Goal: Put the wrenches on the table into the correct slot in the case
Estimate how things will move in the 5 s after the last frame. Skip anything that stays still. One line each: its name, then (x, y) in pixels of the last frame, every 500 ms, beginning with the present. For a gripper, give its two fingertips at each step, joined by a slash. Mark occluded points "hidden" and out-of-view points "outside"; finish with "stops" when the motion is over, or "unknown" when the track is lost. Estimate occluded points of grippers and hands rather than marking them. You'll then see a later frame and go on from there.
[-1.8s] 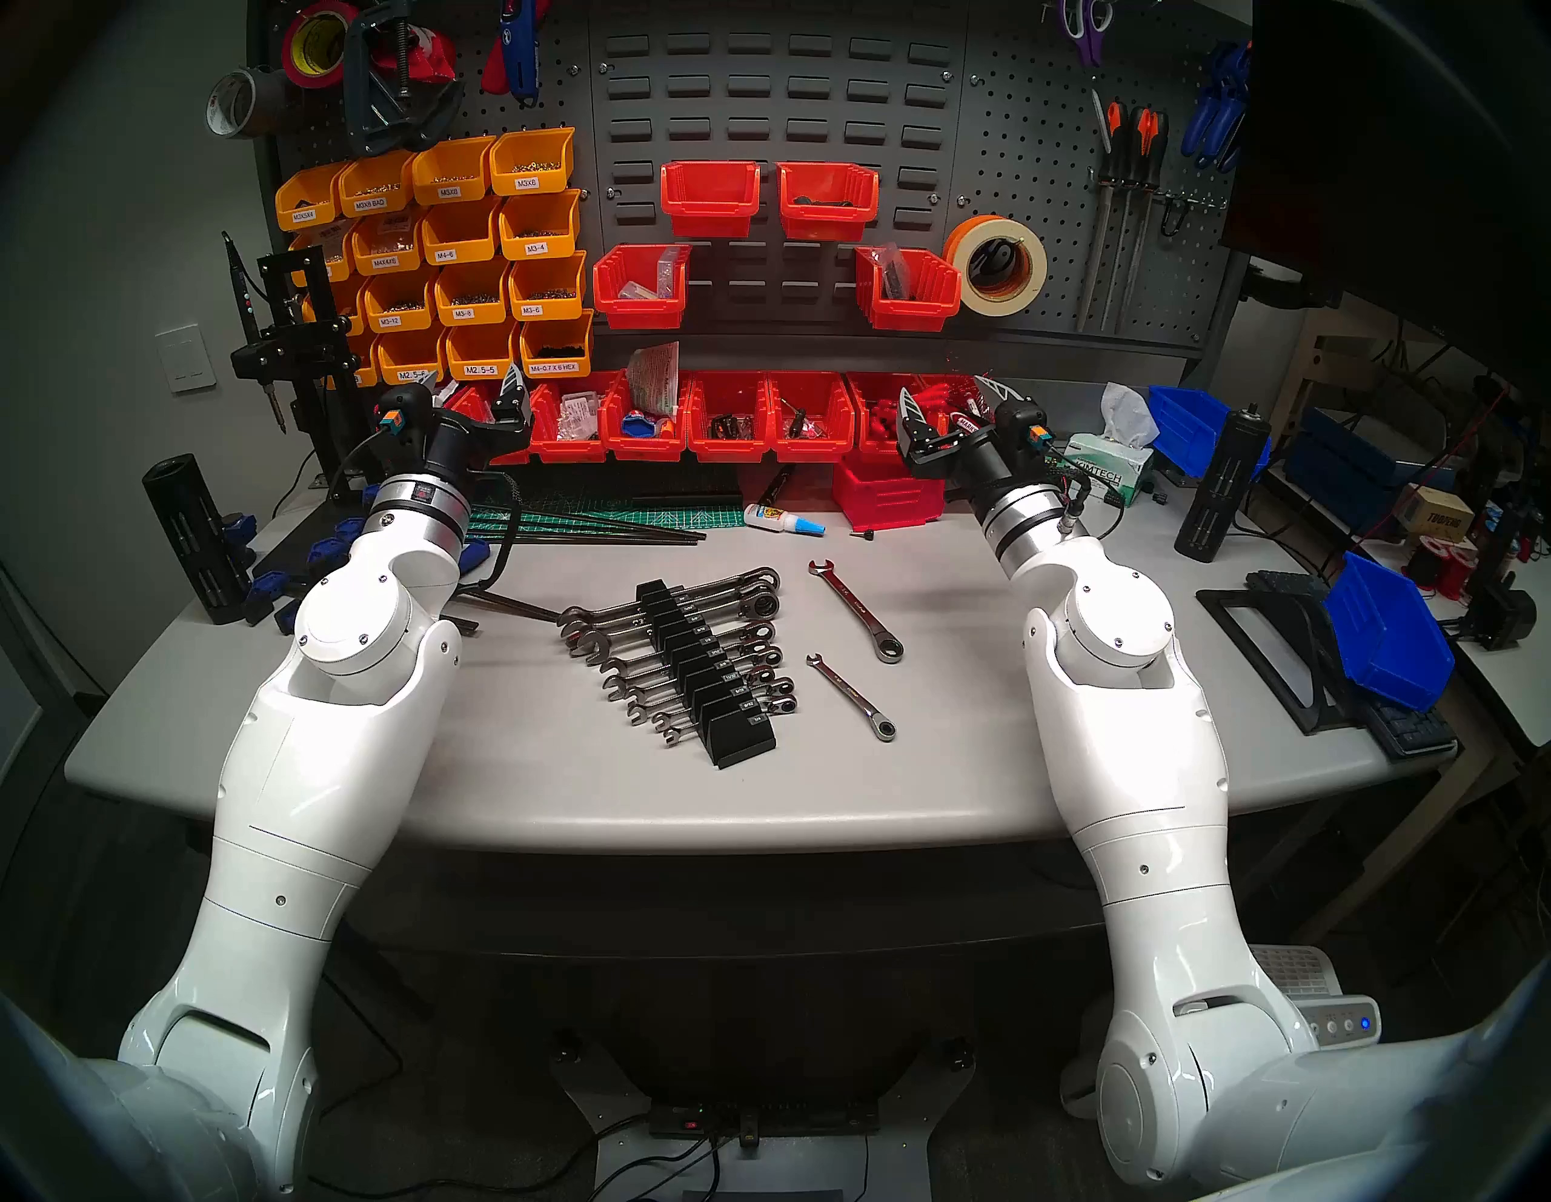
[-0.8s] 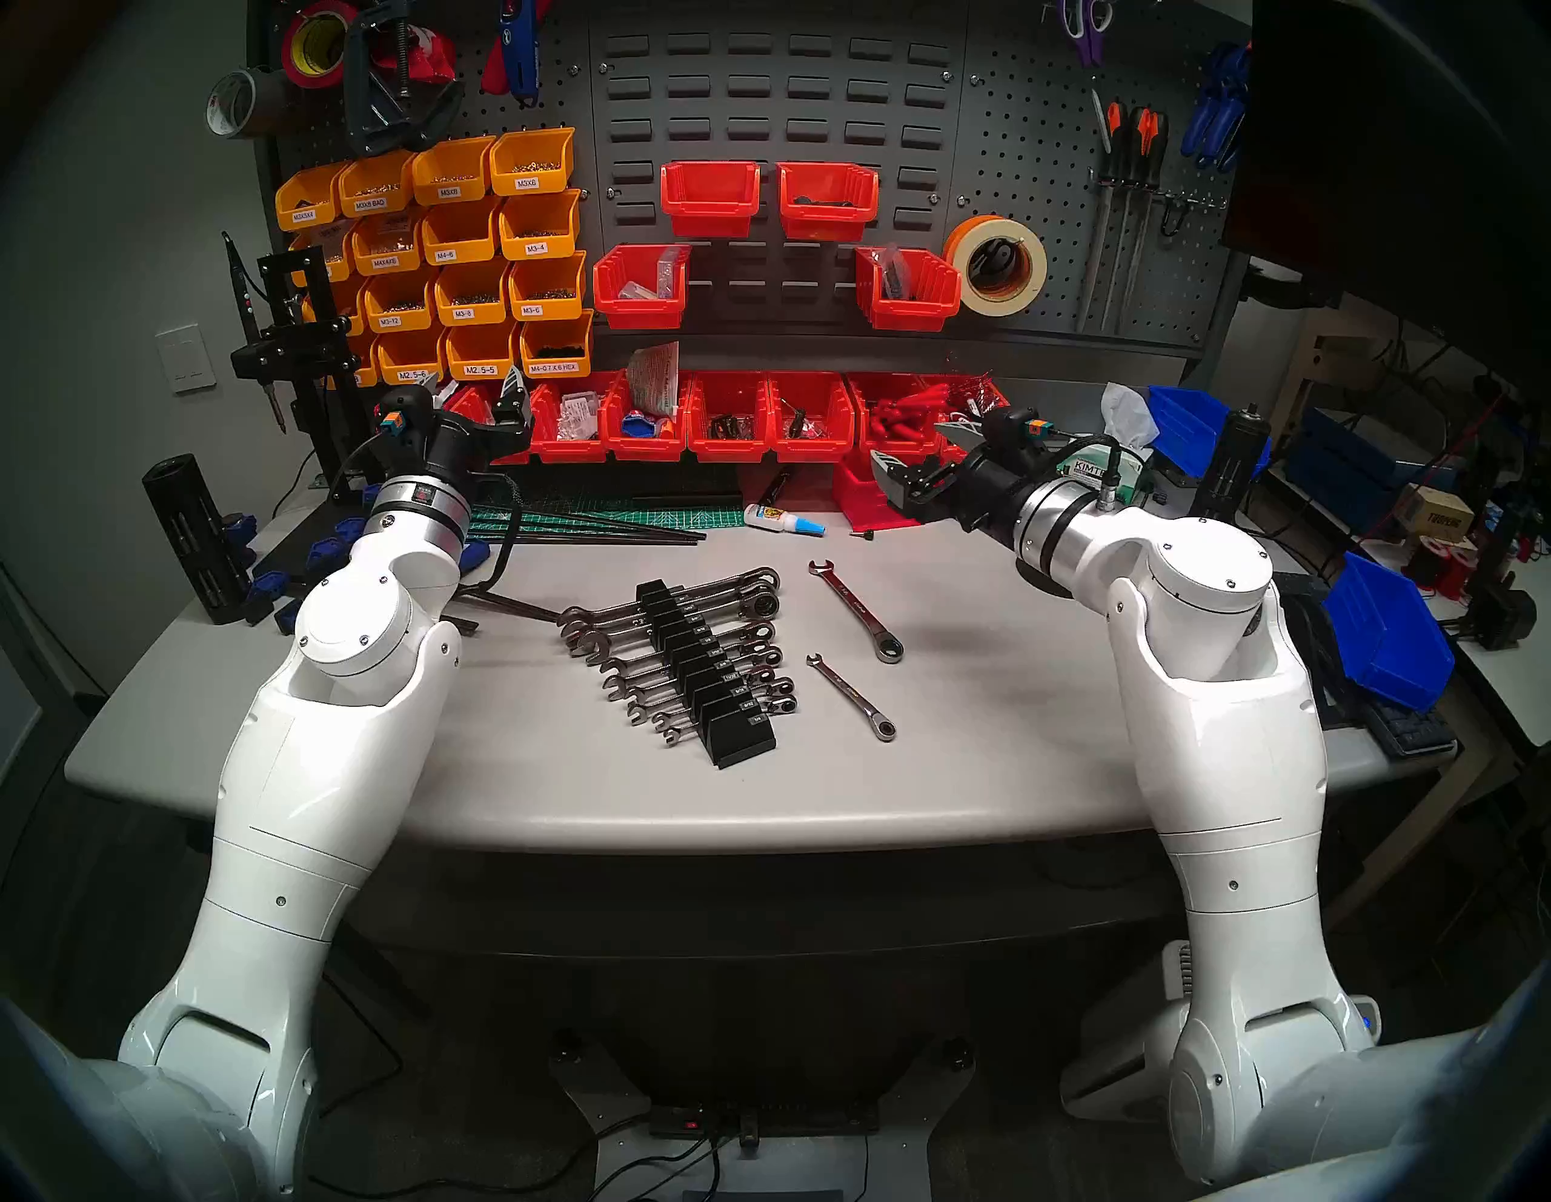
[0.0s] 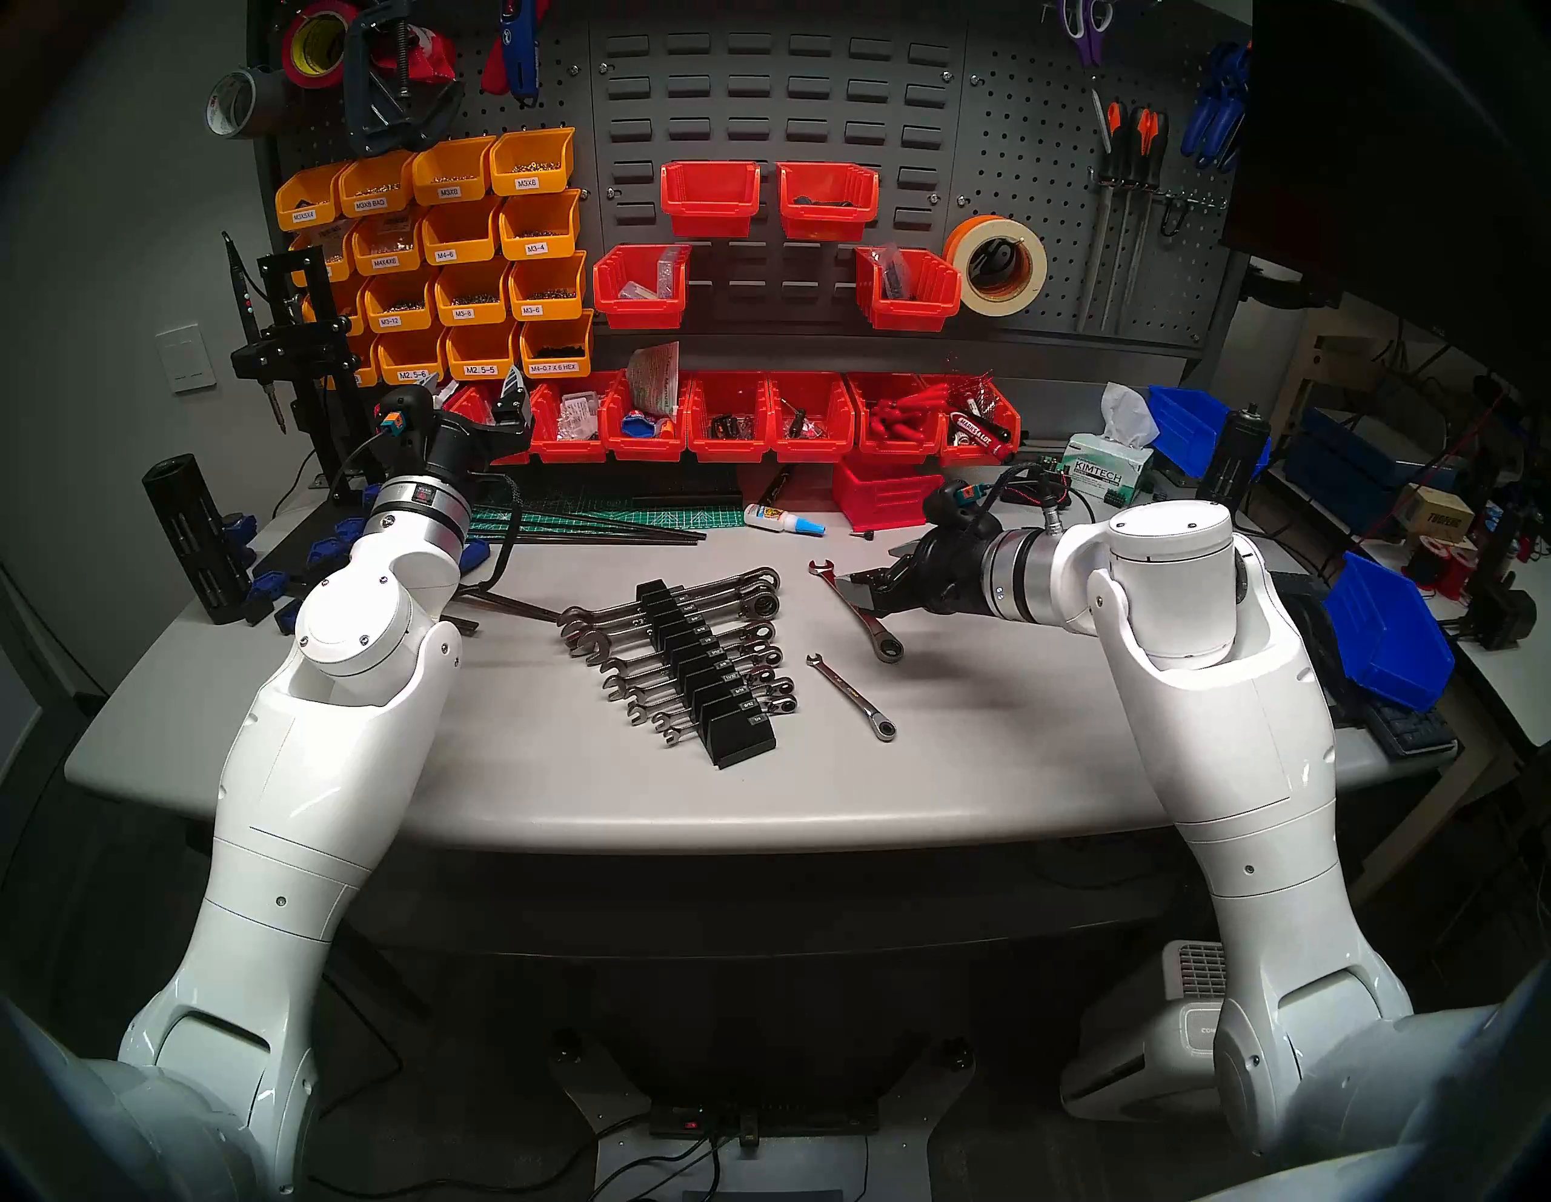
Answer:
robot's right gripper: (920, 558)/(867, 586) (924, 558)/(874, 592) (931, 570)/(884, 607) (922, 593)/(879, 631) (925, 584)/(882, 625) (940, 587)/(899, 628) (944, 586)/(904, 627) (950, 571)/(909, 606) (926, 572)/(885, 604) (924, 590)/(885, 624) (922, 603)/(907, 618)

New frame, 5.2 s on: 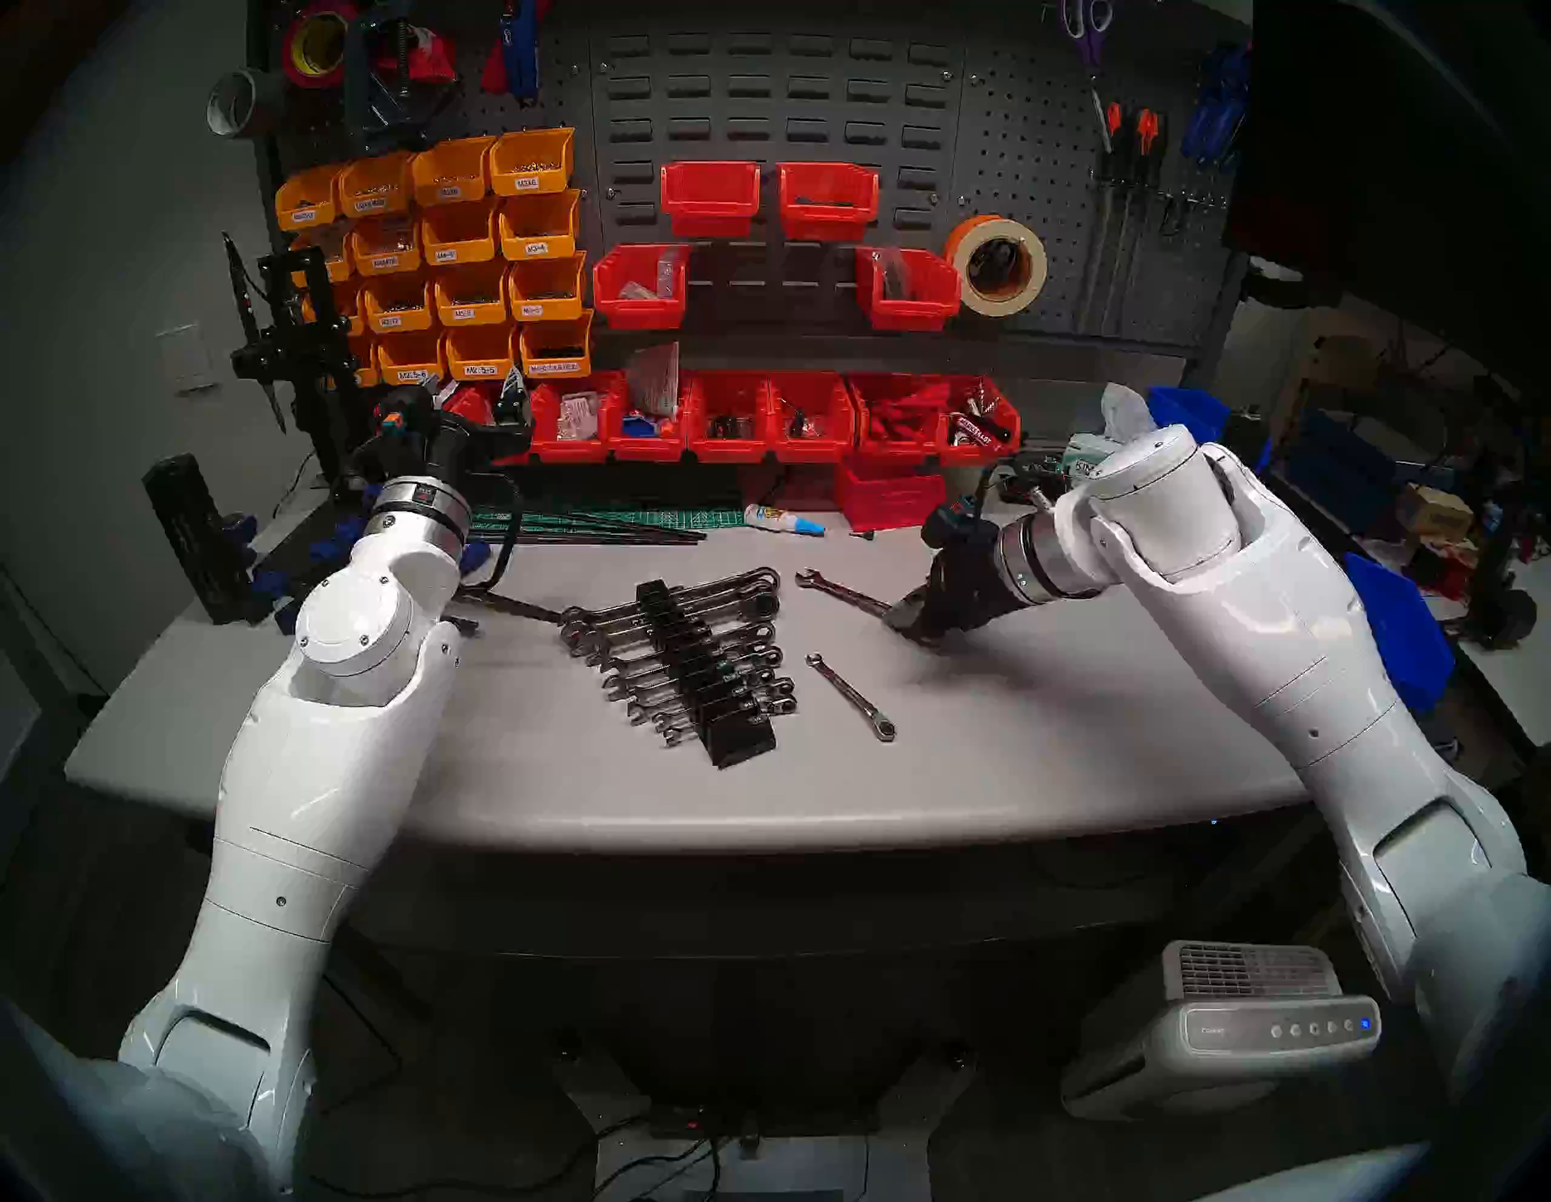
large silver ratcheting wrench: (868, 603) (870, 606) (867, 565) (847, 536) (795, 526) (767, 522) (760, 503) (759, 495) (745, 494) (724, 495) (698, 498)
robot's left gripper: (427, 397)/(505, 391) (427, 397)/(505, 391) (427, 398)/(505, 392) (427, 398)/(505, 392) (427, 398)/(505, 392) (427, 398)/(505, 392) (427, 398)/(505, 392) (438, 420)/(512, 410) (462, 445)/(525, 427) (500, 488)/(557, 465) (513, 505)/(570, 474)
robot's right gripper: (924, 605)/(911, 618) (922, 610)/(921, 611) (923, 560)/(922, 561) (897, 537)/(896, 538) (845, 544)/(844, 545) (822, 525)/(821, 526) (822, 512)/(821, 513) (826, 506)/(826, 507) (812, 503)/(811, 504) (793, 513)/(793, 514) (771, 514)/(771, 515)

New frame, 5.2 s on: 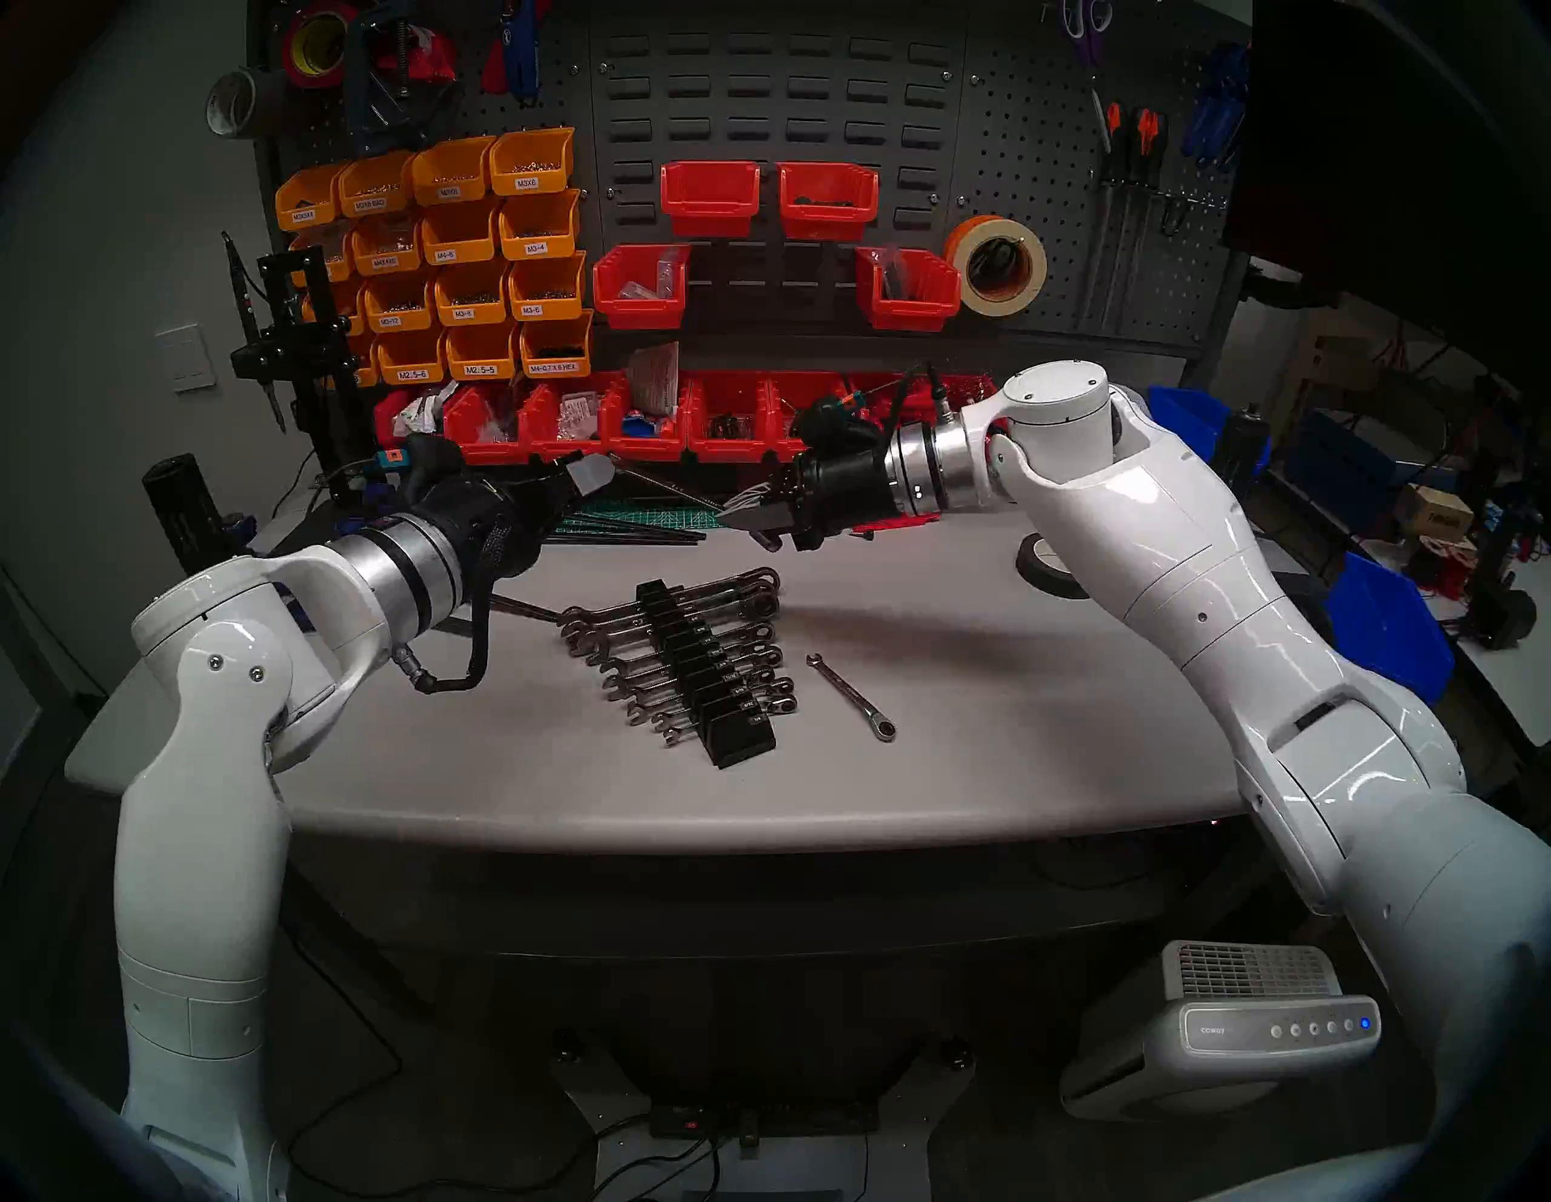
large silver ratcheting wrench: (688, 499) (669, 502) (650, 502) (639, 507) (630, 512) (630, 514) (626, 514) (620, 517) (605, 524) (582, 535) (571, 539)
robot's left gripper: (526, 510)/(584, 477) (528, 499)/(585, 459) (538, 502)/(594, 461) (537, 519)/(592, 478) (530, 509)/(586, 468) (551, 483)/(565, 472) (552, 489)/(555, 487) (538, 489)/(541, 486) (537, 493)/(540, 490) (516, 494)/(518, 492) (506, 499)/(507, 497)
robot's right gripper: (757, 511)/(757, 513) (740, 517)/(740, 518) (719, 515)/(718, 516) (697, 516)/(696, 517) (695, 522)/(695, 524) (694, 526)/(694, 528) (692, 526)/(692, 527) (684, 521)/(684, 522) (687, 524)/(686, 533) (690, 514)/(691, 546) (682, 474)/(676, 514)

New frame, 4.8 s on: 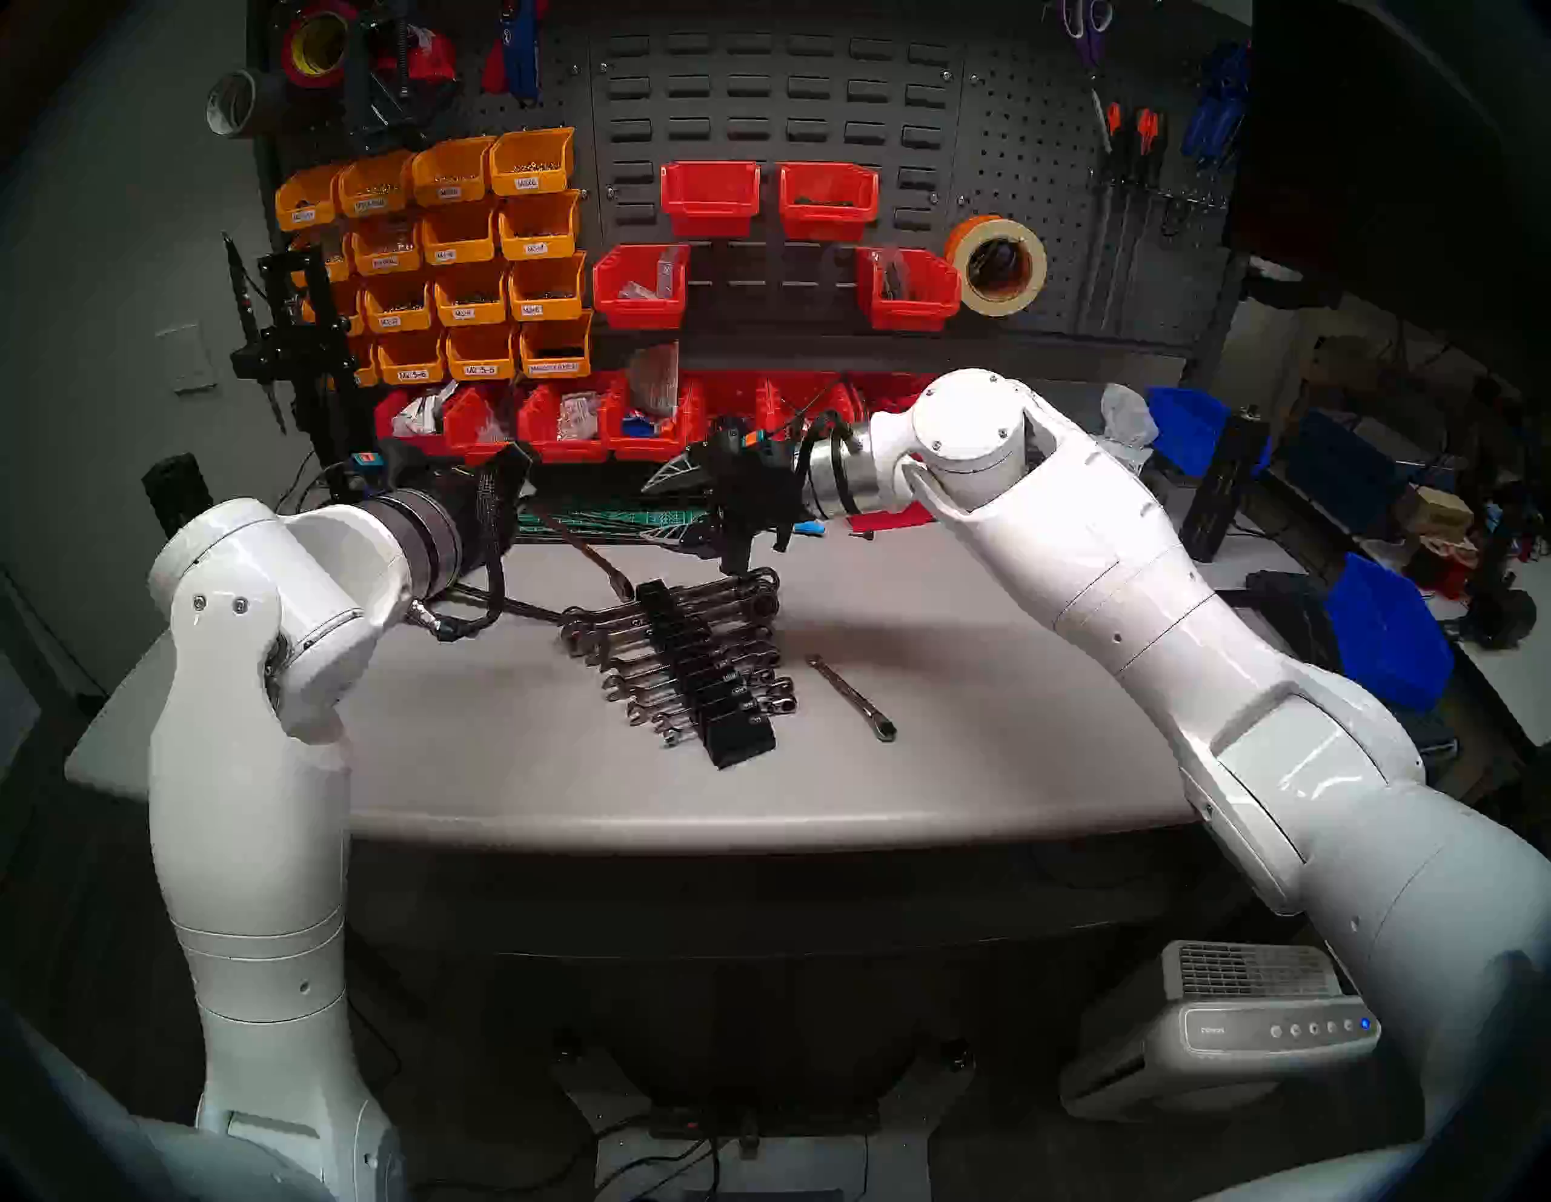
large silver ratcheting wrench: (572, 538) (570, 540) (574, 511) (584, 488) (586, 479) (584, 475) (582, 472) (580, 469) stops
robot's left gripper: (509, 497)/(511, 494) (506, 499)/(508, 496) (507, 464)/(509, 461) (516, 438)/(518, 435) (518, 424)/(520, 421) (512, 421)/(514, 418) (512, 419)/(514, 417) stops
robot's right gripper: (681, 486)/(679, 524) (690, 460)/(682, 495) (725, 503)/(713, 546) (697, 496)/(683, 540) (687, 484)/(673, 528) (707, 476)/(695, 518) (727, 476)/(711, 524) (738, 480)/(713, 548) (727, 457)/(703, 530) (663, 433)/(638, 514) (668, 450)/(644, 528)

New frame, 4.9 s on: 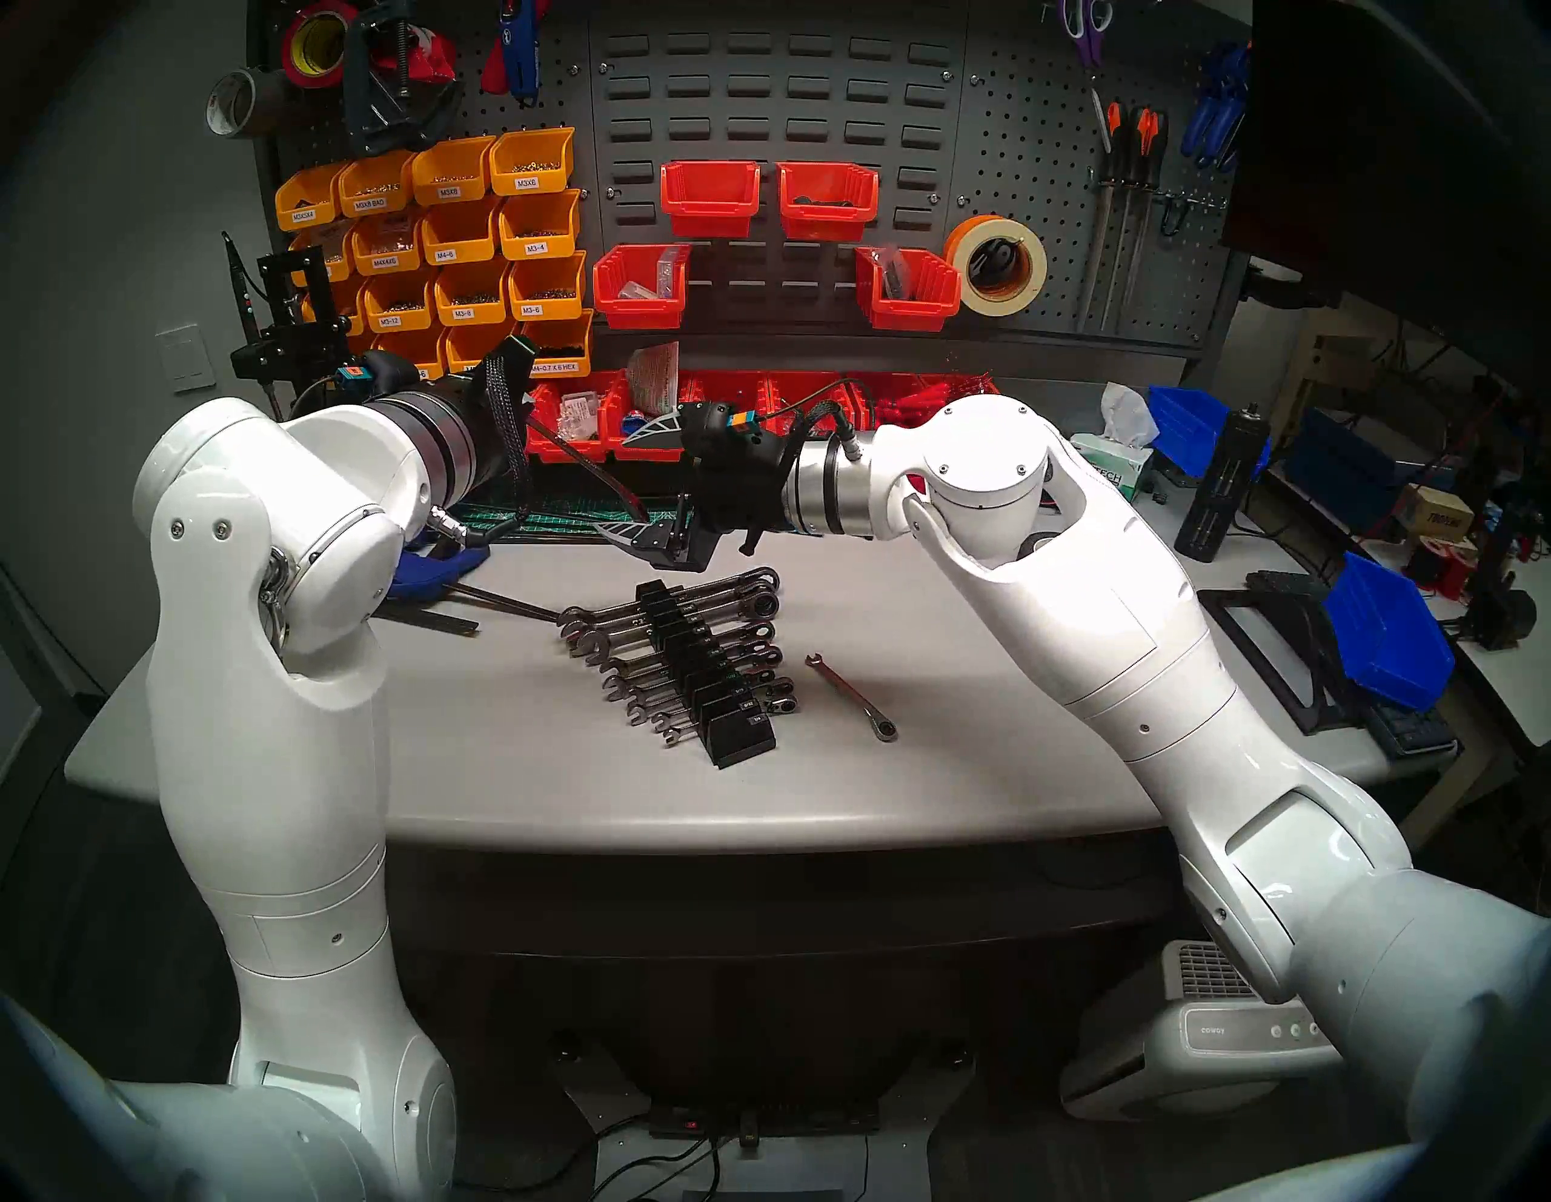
large silver ratcheting wrench: (582, 460) (579, 458) (582, 460) (586, 463) (586, 463) (585, 463) (581, 462) (579, 461) (588, 462) (600, 466) (618, 486)
robot's left gripper: (509, 408)/(511, 406) (506, 405)/(508, 402) (507, 408)/(509, 405) (515, 413)/(517, 410) (514, 416)/(516, 413) (513, 423)/(514, 420) (508, 423)/(509, 419) (504, 426)/(505, 423) (512, 421)/(514, 419) (535, 433)/(550, 412) (547, 450)/(570, 421)
robot's right gripper: (666, 449)/(640, 527) (679, 466)/(656, 537) (660, 460)/(638, 531) (637, 466)/(620, 533) (632, 485)/(629, 500) (634, 493)/(633, 499) (641, 479)/(642, 520) (630, 459)/(631, 482) (639, 459)/(639, 461) (633, 474)/(633, 476) (657, 484)/(657, 486)

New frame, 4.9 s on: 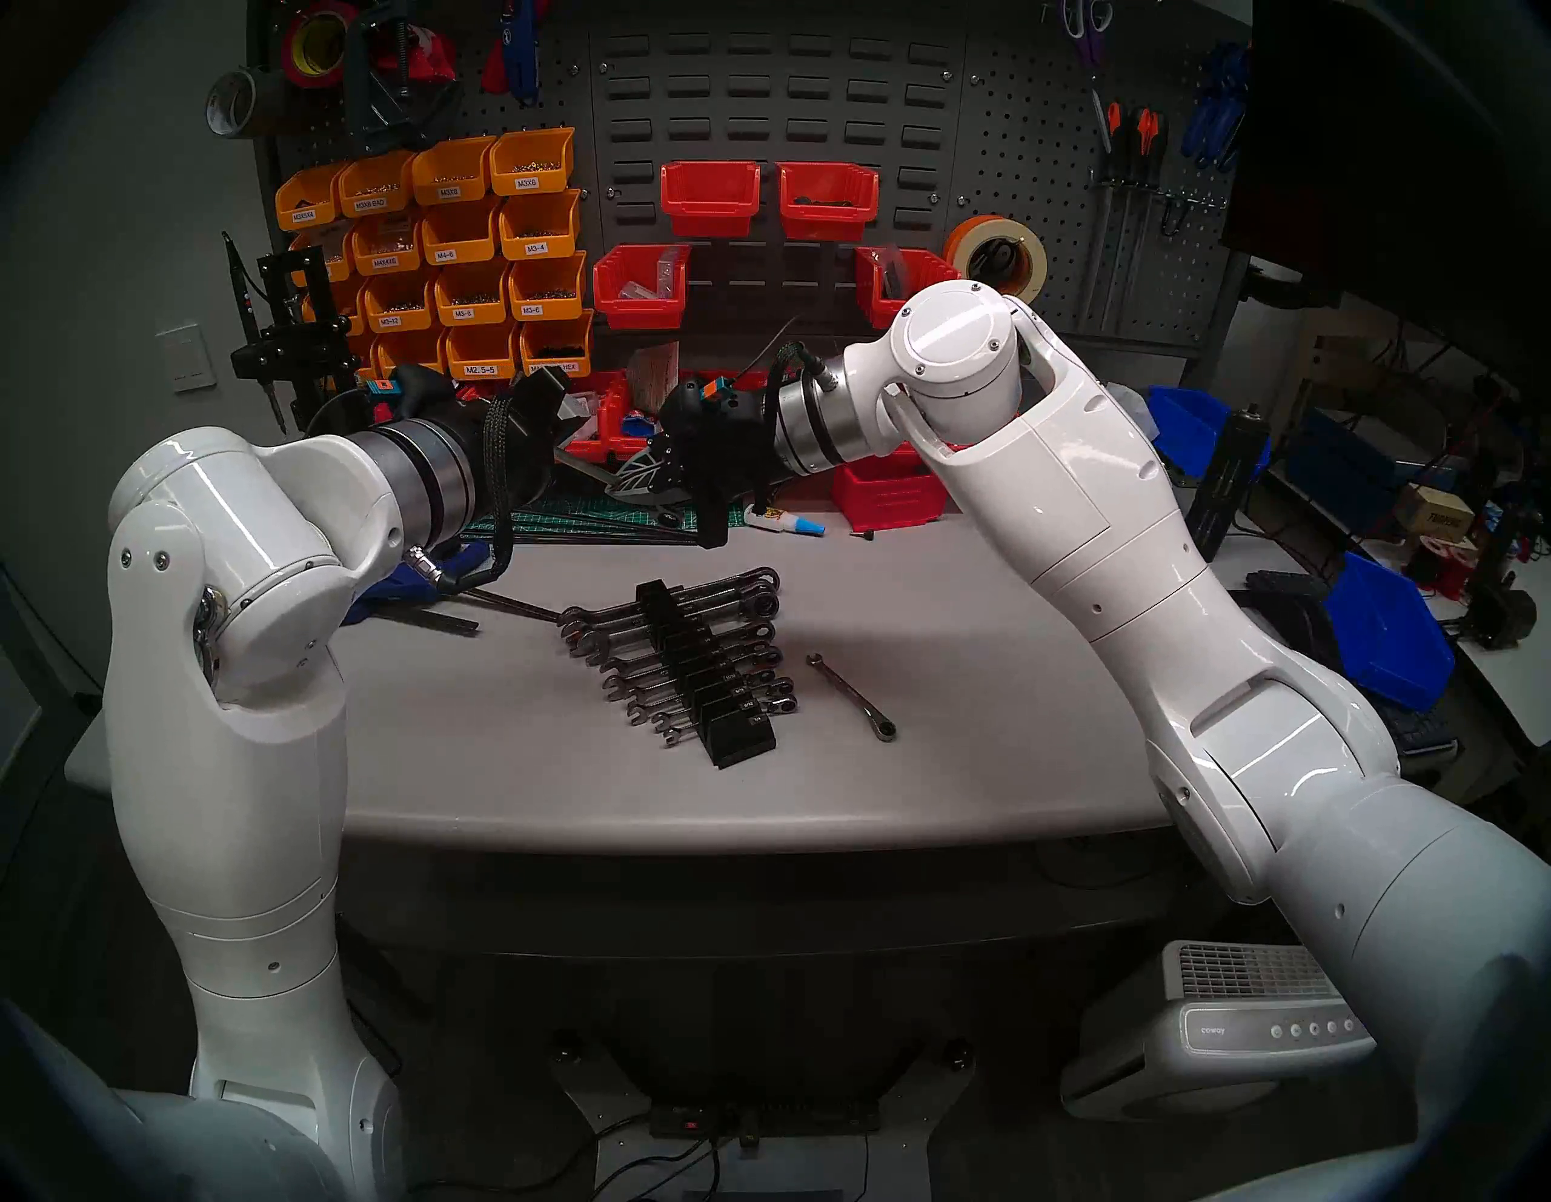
large silver ratcheting wrench: (613, 480) (639, 509) (665, 537) (689, 556) (690, 574) (697, 591) (714, 592) (715, 589) (701, 602) (687, 619) (688, 622)
robot's left gripper: (543, 447)/(567, 416) (561, 483)/(593, 449) (566, 523)/(603, 490) (564, 525)/(602, 492) (558, 538)/(595, 505) (540, 539)/(576, 506) stops
robot's right gripper: (651, 481)/(651, 483) (678, 496)/(678, 498) (704, 527)/(705, 529) (728, 543)/(728, 545) (737, 564)/(738, 565) (756, 576)/(757, 578) (771, 575)/(772, 577) (773, 568)/(774, 570) (758, 573)/(759, 575) (737, 591)/(738, 593) (743, 603)/(744, 605)

